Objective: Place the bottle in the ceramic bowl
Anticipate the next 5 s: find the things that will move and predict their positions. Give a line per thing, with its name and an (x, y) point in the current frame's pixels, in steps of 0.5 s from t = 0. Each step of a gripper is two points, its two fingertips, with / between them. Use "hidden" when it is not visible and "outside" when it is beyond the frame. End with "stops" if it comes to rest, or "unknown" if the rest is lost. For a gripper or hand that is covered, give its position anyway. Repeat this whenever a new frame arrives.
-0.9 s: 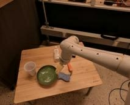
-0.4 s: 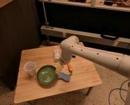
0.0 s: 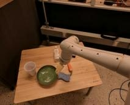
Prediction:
small white bottle: (56, 54) (56, 54) (56, 54) (56, 54) (56, 54) (56, 54) (56, 54) (56, 54) (56, 54) (56, 55) (54, 58)
robot's right gripper: (66, 63)/(57, 73) (66, 63)/(57, 73) (66, 63)/(58, 73) (68, 58)/(58, 66) (69, 46)/(60, 53) (66, 42)/(57, 47) (60, 47)/(50, 53) (58, 51)/(49, 56) (59, 53)/(52, 57) (57, 56)/(55, 57) (57, 54)/(57, 54)

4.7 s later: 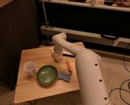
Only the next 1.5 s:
small white bottle: (56, 55) (53, 61) (49, 67) (46, 71)
robot's right gripper: (57, 56)/(57, 57) (56, 54)/(56, 55) (51, 63)/(50, 64) (50, 71)/(45, 79)

